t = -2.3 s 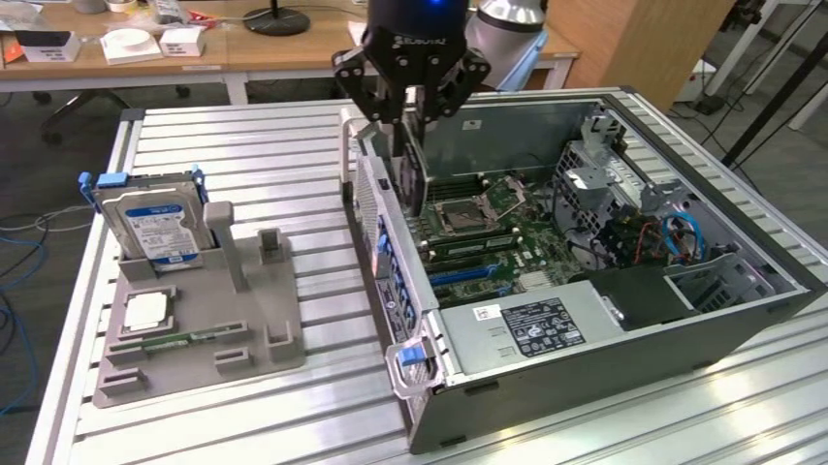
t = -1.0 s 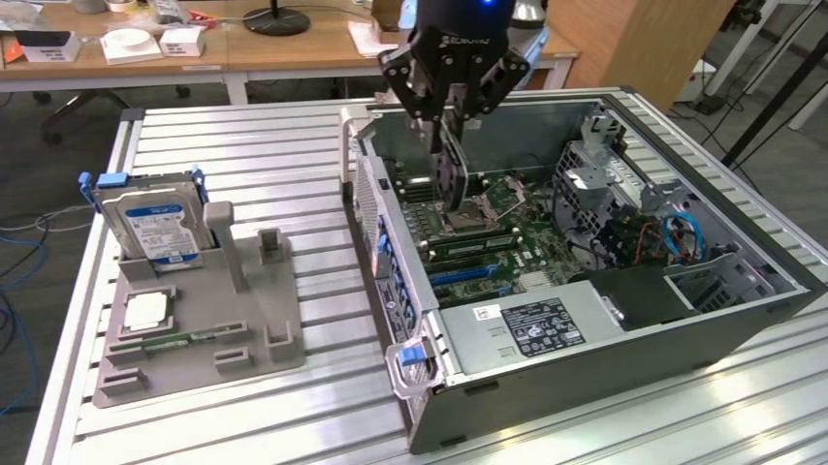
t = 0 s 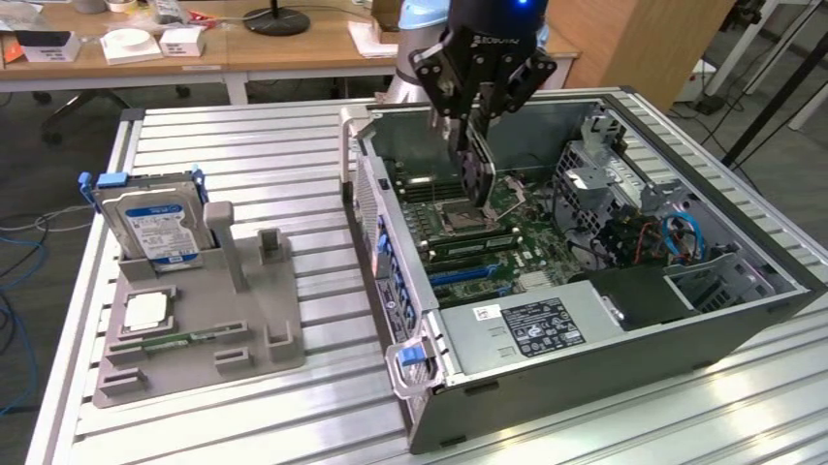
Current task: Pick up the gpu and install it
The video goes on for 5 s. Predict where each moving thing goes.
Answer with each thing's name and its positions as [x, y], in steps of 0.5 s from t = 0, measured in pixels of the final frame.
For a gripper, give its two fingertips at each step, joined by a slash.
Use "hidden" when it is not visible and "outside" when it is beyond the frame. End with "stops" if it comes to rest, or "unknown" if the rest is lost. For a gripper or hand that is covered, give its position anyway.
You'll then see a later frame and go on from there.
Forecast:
graphics card: [472, 152] [475, 152] [477, 151] [479, 151] [480, 150] [482, 150] [489, 149] [499, 148] [509, 147] [520, 146] [531, 144]
gripper: [472, 147]/[456, 148] [477, 147]/[462, 148] [477, 147]/[462, 148] [477, 147]/[462, 148] [477, 147]/[462, 148] [480, 146]/[465, 148] [488, 146]/[474, 147] [499, 145]/[485, 146] [511, 143]/[497, 145] [523, 142]/[509, 143] [535, 141]/[521, 142]

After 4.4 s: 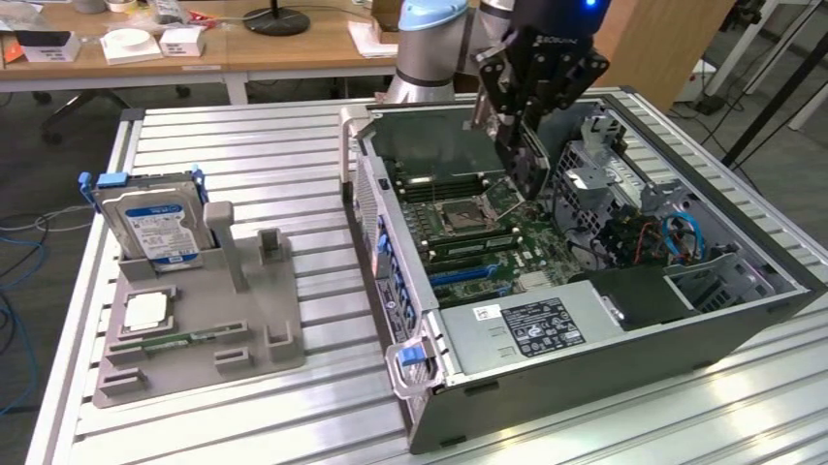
graphics card: [517, 146] [529, 145] [541, 143] [548, 142] stops
gripper: [520, 142]/[506, 144] [532, 141]/[519, 142] [543, 140]/[530, 141] [552, 139]/[539, 140] stops

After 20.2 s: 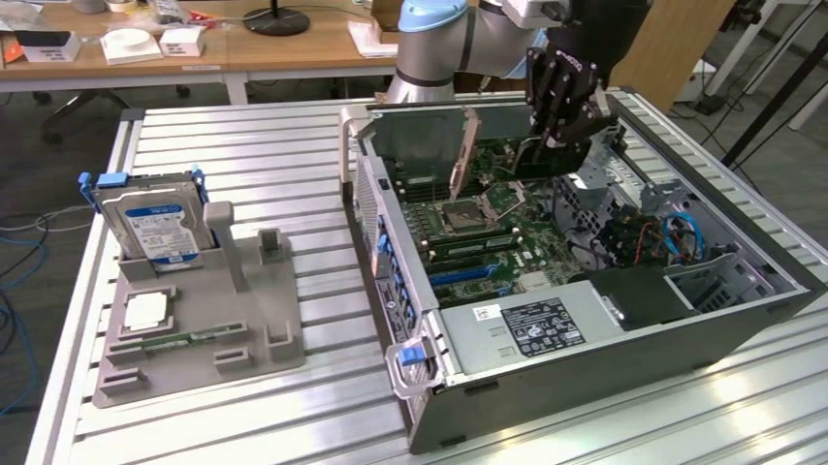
graphics card: [520, 156] [519, 163] [518, 165] [516, 169] [515, 172] [514, 174] stops
gripper: [532, 153]/[539, 162] [532, 157]/[538, 166] [532, 158]/[538, 167] [529, 163]/[535, 173] [527, 168]/[532, 178] stops

